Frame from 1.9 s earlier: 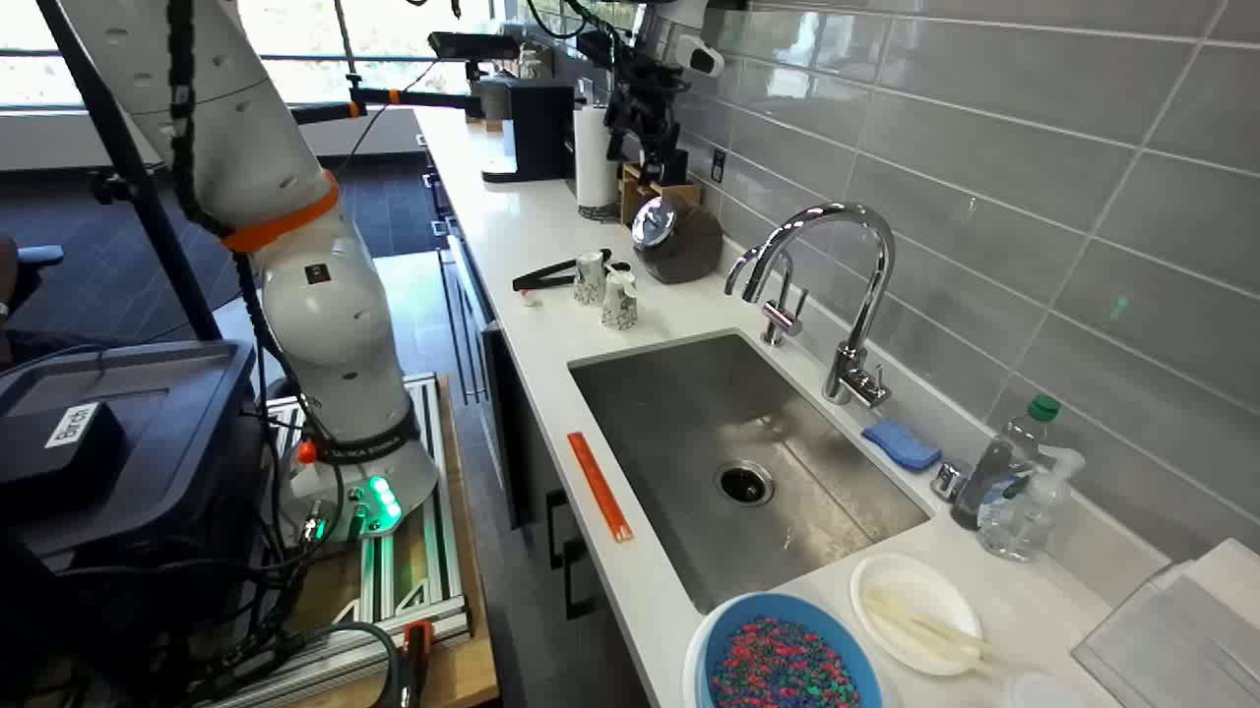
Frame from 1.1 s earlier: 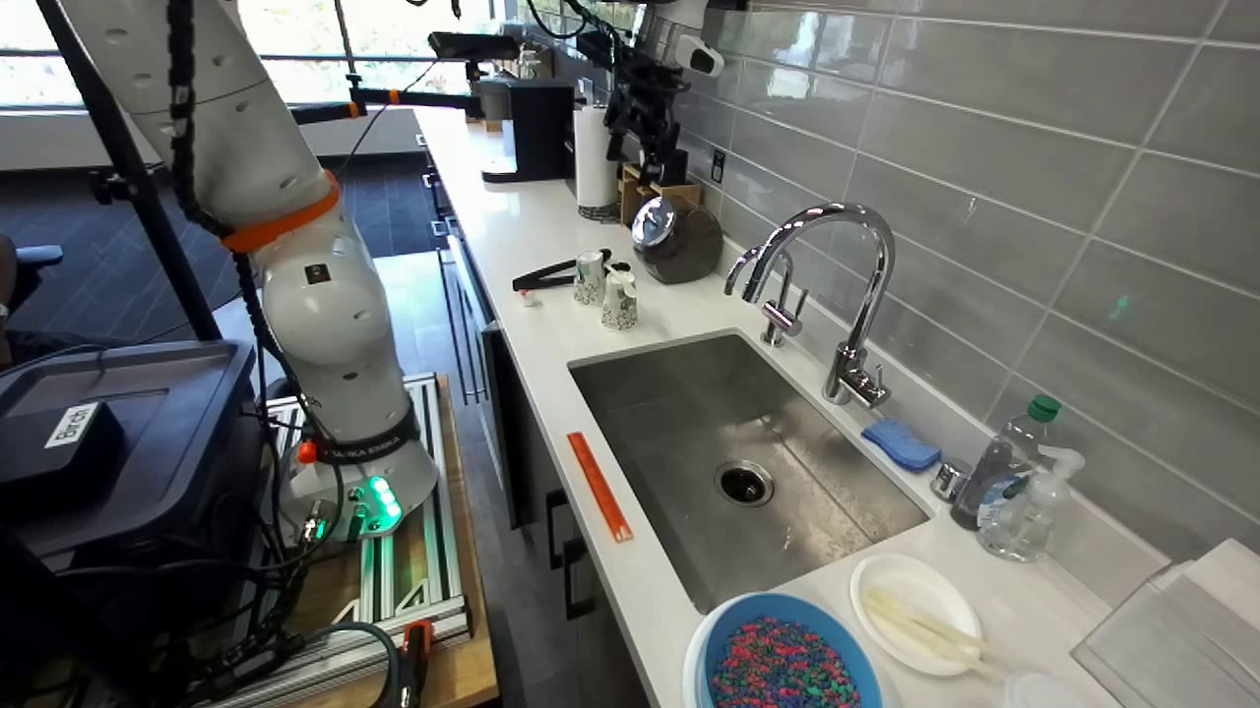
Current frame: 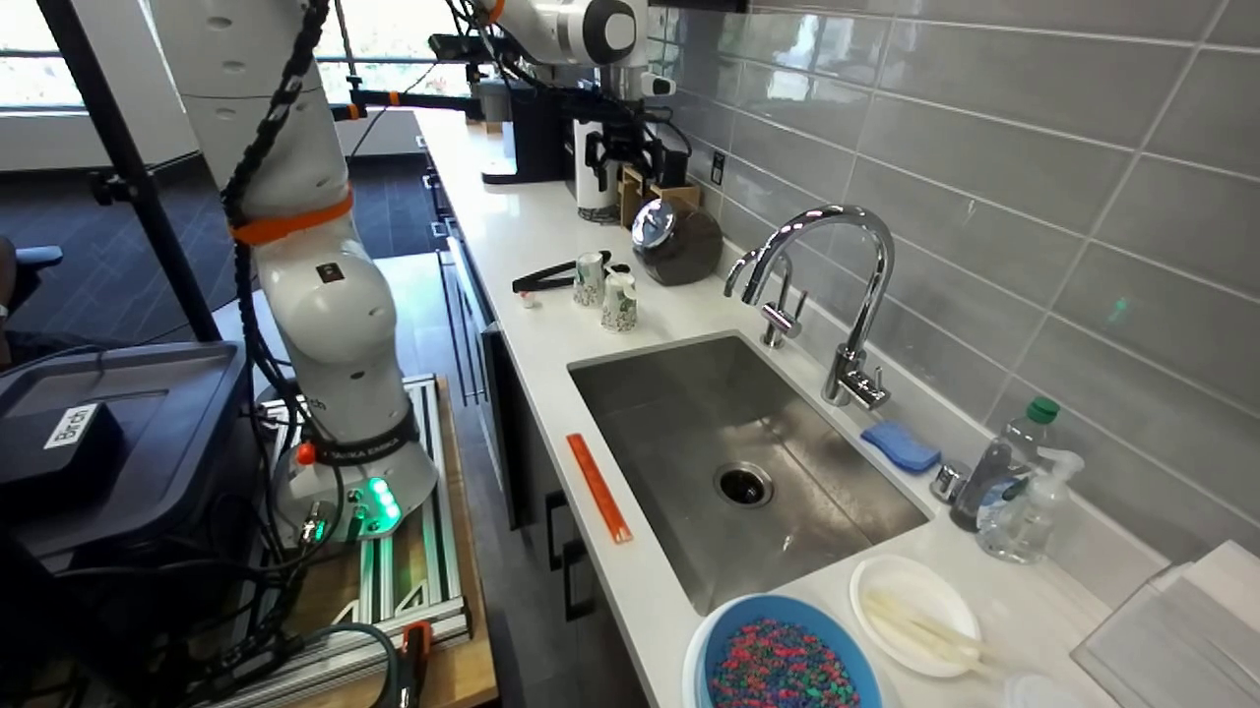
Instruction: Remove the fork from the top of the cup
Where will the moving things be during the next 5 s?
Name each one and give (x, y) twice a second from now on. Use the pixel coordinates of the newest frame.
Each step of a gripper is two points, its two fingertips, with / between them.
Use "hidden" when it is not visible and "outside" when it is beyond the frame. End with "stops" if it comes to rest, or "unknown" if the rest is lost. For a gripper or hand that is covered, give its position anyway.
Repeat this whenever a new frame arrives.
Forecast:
gripper: (647, 196)/(607, 190) (648, 207)/(607, 202) (645, 213)/(603, 211) (635, 240)/(594, 242) (636, 246)/(596, 249) (636, 254)/(596, 258) (635, 256)/(596, 260) (632, 267)/(593, 270) (628, 273)/(597, 275) (617, 277)/(609, 277) (615, 276)/(610, 276)

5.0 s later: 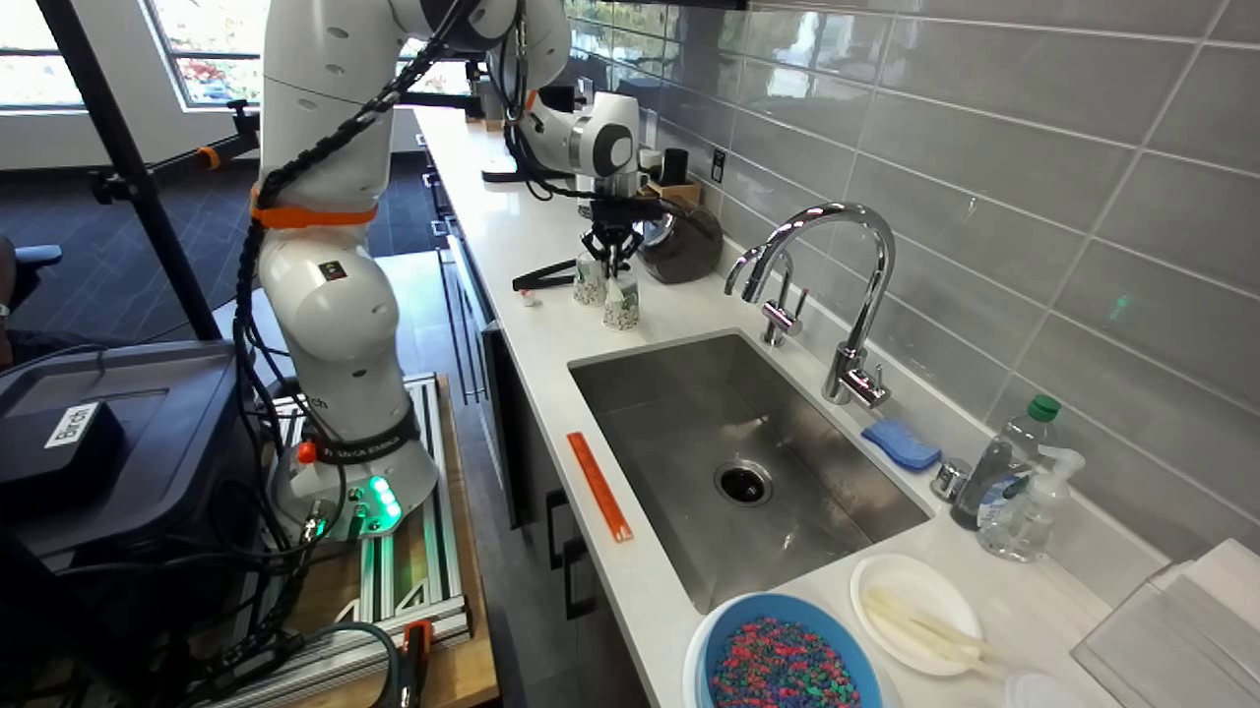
white plastic fork: (614, 277) (611, 266) (600, 250) (592, 245) (589, 246) (588, 248) stops
gripper: (615, 276)/(610, 276) (613, 260)/(608, 260) (603, 245)/(598, 246) (595, 238)/(590, 238) (589, 240)/(584, 240) (589, 241)/(584, 241) stops

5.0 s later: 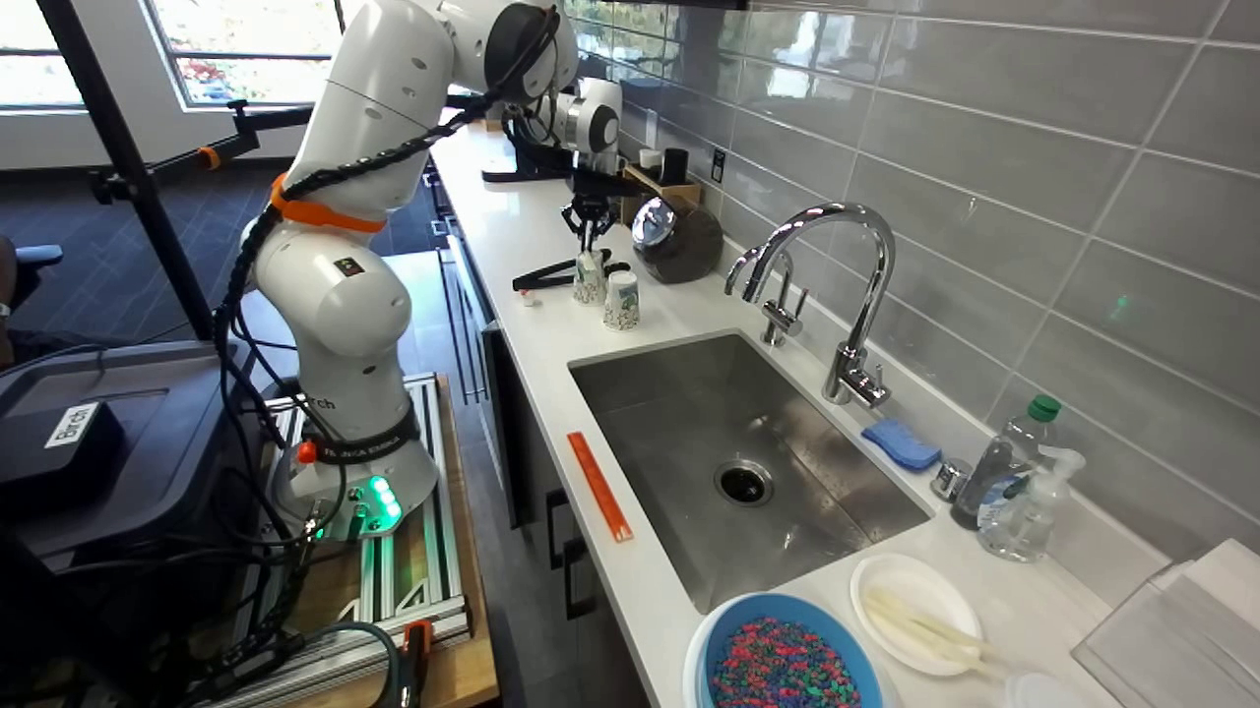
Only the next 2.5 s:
gripper: (590, 250)/(585, 250) (594, 250)/(582, 249) (605, 246)/(573, 245) (616, 239)/(579, 238) (629, 225)/(591, 223) (630, 204)/(589, 201)

